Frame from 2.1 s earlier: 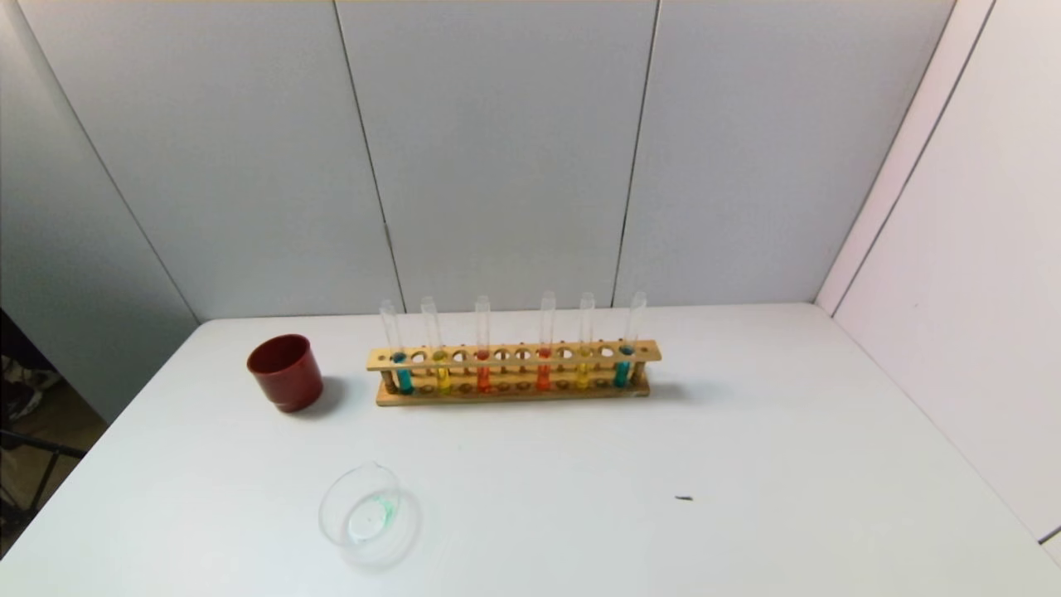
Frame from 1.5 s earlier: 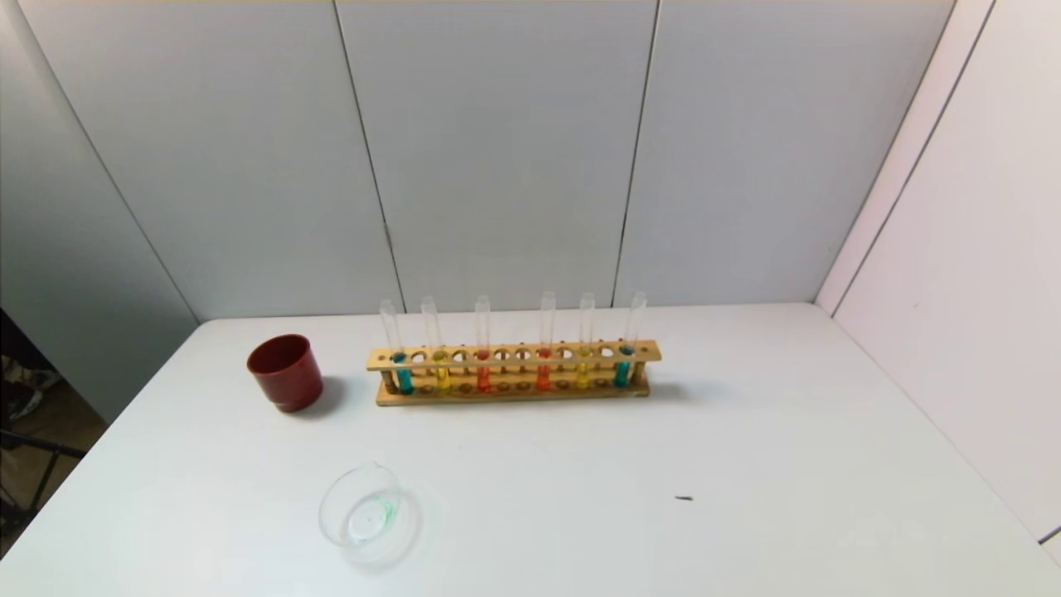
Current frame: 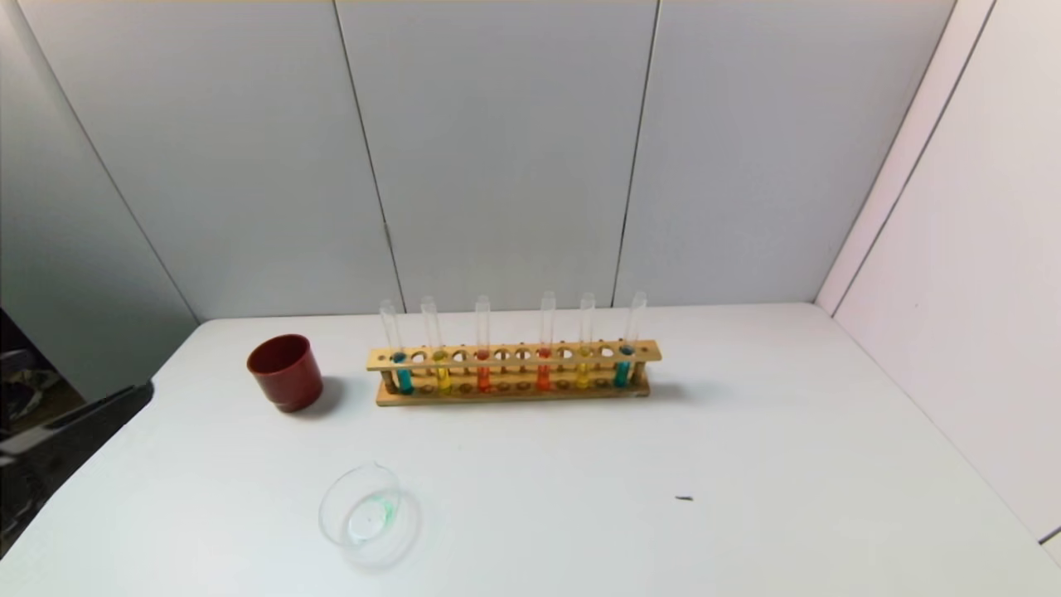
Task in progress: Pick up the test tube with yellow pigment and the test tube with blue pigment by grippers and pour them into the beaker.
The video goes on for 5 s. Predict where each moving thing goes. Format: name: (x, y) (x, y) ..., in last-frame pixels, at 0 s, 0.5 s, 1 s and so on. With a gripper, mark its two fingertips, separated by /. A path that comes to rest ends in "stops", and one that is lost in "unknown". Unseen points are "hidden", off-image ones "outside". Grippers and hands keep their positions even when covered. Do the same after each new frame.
test tube with blue liquid: (396, 348) (396, 348) (396, 348) (396, 348) (396, 348) (396, 348) (396, 348) (394, 347) (390, 337) (386, 322) (381, 306)
robot's left gripper: (55, 361)/(162, 382) (216, 332)/(299, 354) (288, 329)/(361, 347) (322, 334)/(389, 348) (342, 336)/(406, 349) (354, 325)/(417, 336) (361, 325)/(418, 336) (387, 329)/(402, 331) (390, 329)/(399, 330) (383, 307)/(393, 308) (379, 285)/(389, 286)

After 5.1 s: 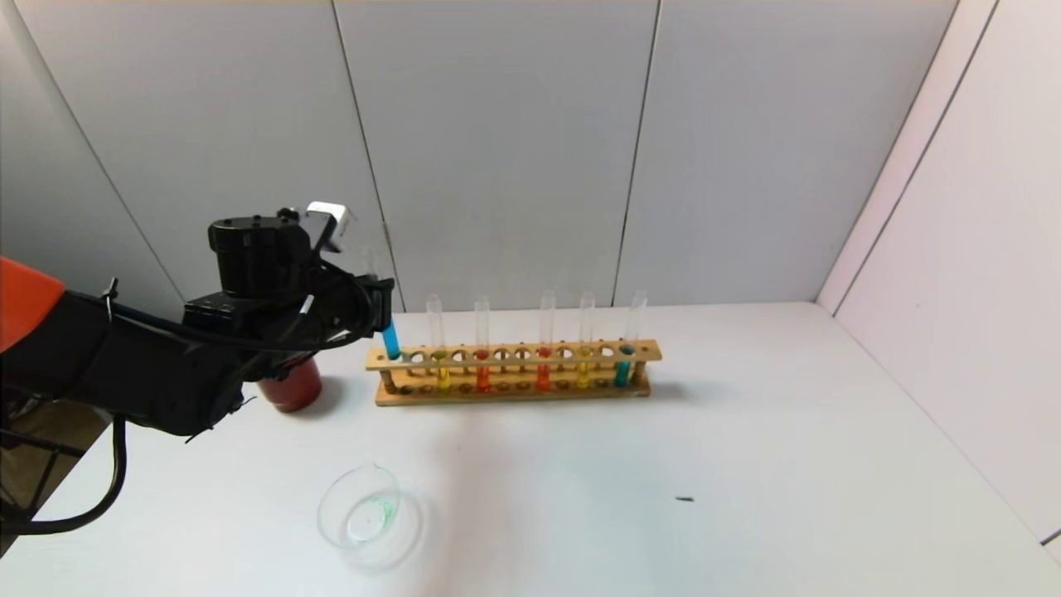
test tube with blue liquid: (380, 303) (360, 287) (324, 292) (249, 350) (199, 392) (200, 421) (202, 449) (209, 475) (238, 496) (262, 516) (267, 535)
robot's left gripper: (378, 282)/(388, 284) (368, 255)/(379, 256) (325, 261)/(337, 263) (242, 338)/(256, 342) (210, 359)/(225, 366) (211, 384)/(226, 390) (221, 415)/(234, 422) (227, 440)/(239, 449) (275, 461)/(284, 471) (304, 477)/(311, 489) (306, 492)/(312, 505)

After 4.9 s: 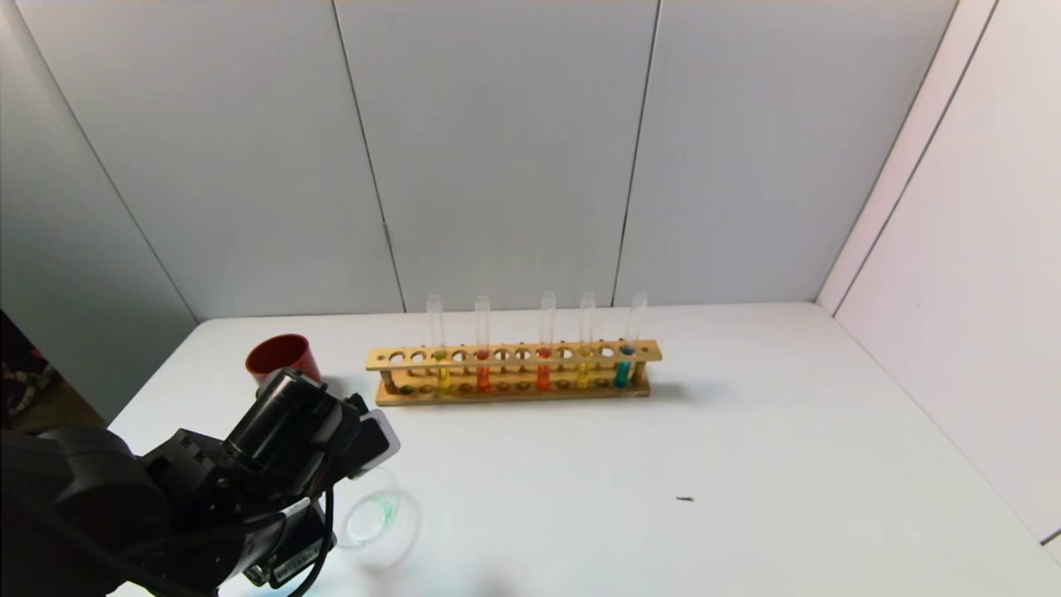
test tube with blue liquid: (269, 532) (261, 542) (252, 546) (241, 541) (234, 535) (232, 534) (237, 531) (238, 528) (239, 524) (245, 523) (251, 522)
robot's left gripper: (307, 488)/(314, 501) (297, 504)/(303, 516) (288, 517)/(294, 530) (280, 514)/(285, 527) (276, 507)/(279, 521) (267, 513)/(269, 528) (272, 512)/(274, 527) (280, 509)/(282, 524) (273, 507)/(274, 522) (278, 510)/(278, 525) (285, 512)/(285, 527)

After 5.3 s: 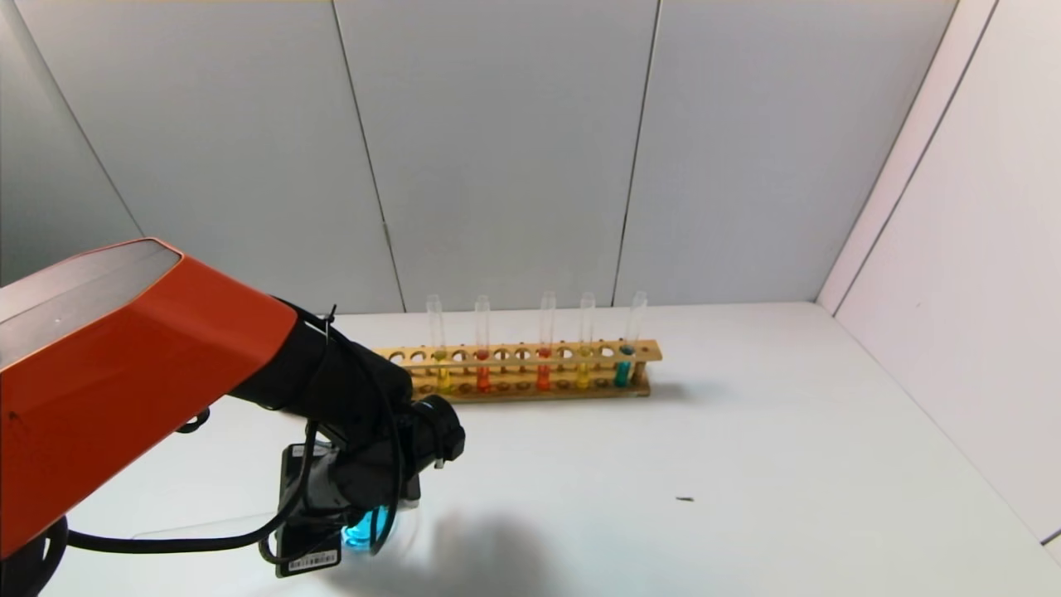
test tube with blue liquid: (255, 521) (256, 520) (257, 518) (261, 516) (254, 495) (227, 404) (194, 341) (205, 324) (219, 309) (243, 301) (262, 301)
robot's left gripper: (287, 514)/(286, 529) (287, 511)/(286, 526) (288, 507)/(287, 522) (306, 505)/(312, 519) (296, 456)/(307, 466) (243, 358)/(257, 362) (197, 305)/(212, 308) (193, 291)/(207, 292) (222, 278)/(234, 279) (253, 276)/(264, 277) (264, 281)/(275, 282)

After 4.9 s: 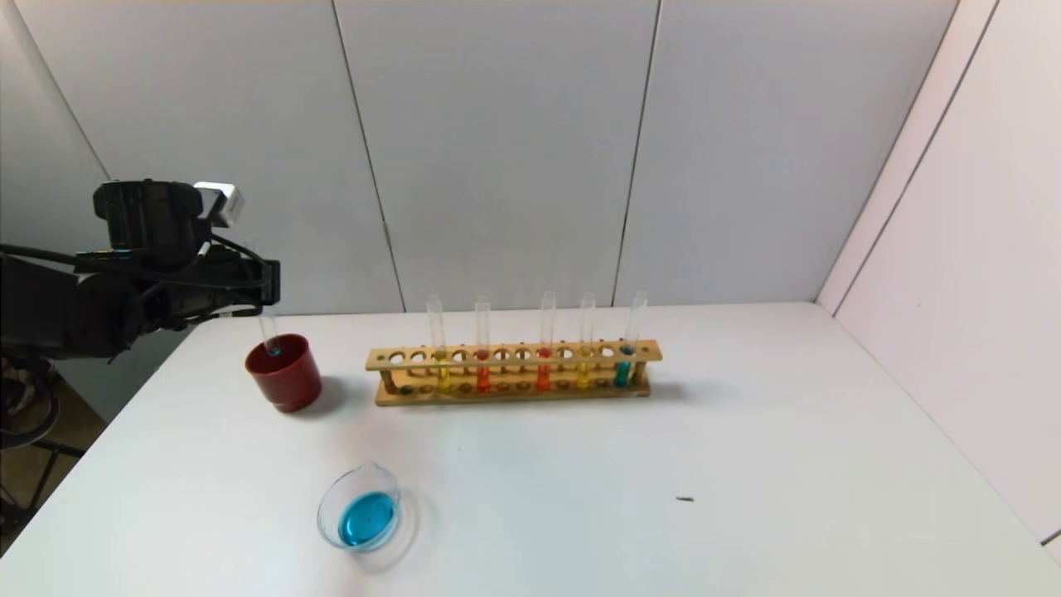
test tube with blue liquid: (260, 295) (265, 315) (270, 331) (281, 344) (297, 349) (297, 348) (297, 348) hidden (297, 348) stops
robot's left gripper: (262, 275)/(273, 275) (268, 298)/(279, 299) (273, 316)/(284, 317) (272, 329)/(287, 330) (245, 318)/(305, 320) (257, 315)/(332, 323) (289, 333)/(370, 338) (332, 333)/(412, 339) (376, 324)/(450, 331) (391, 321)/(461, 327) (399, 316)/(466, 321)

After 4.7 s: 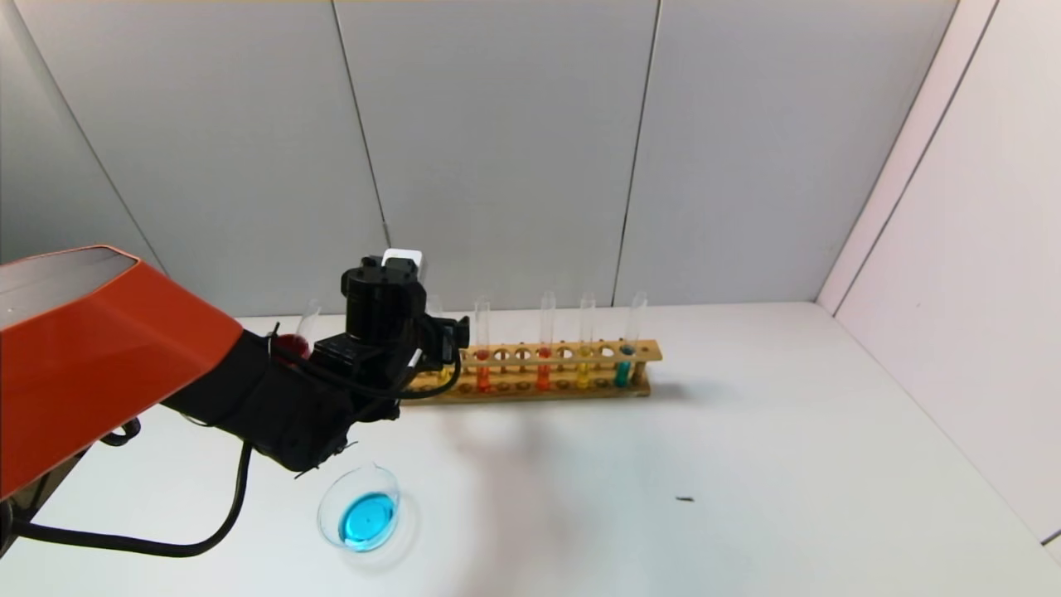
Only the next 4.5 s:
test tube with yellow liquid: (439, 345) (439, 345) (436, 343) (437, 343) (436, 338) (433, 323) (428, 307) (416, 292) (396, 274) (344, 303)
robot's left gripper: (397, 317)/(465, 322) (400, 317)/(463, 321) (425, 319)/(444, 321) (429, 318)/(439, 319) (427, 316)/(438, 317) (421, 300)/(432, 301) (420, 284)/(431, 285) (416, 264)/(428, 266) (397, 240)/(409, 242) (349, 254)/(364, 256)

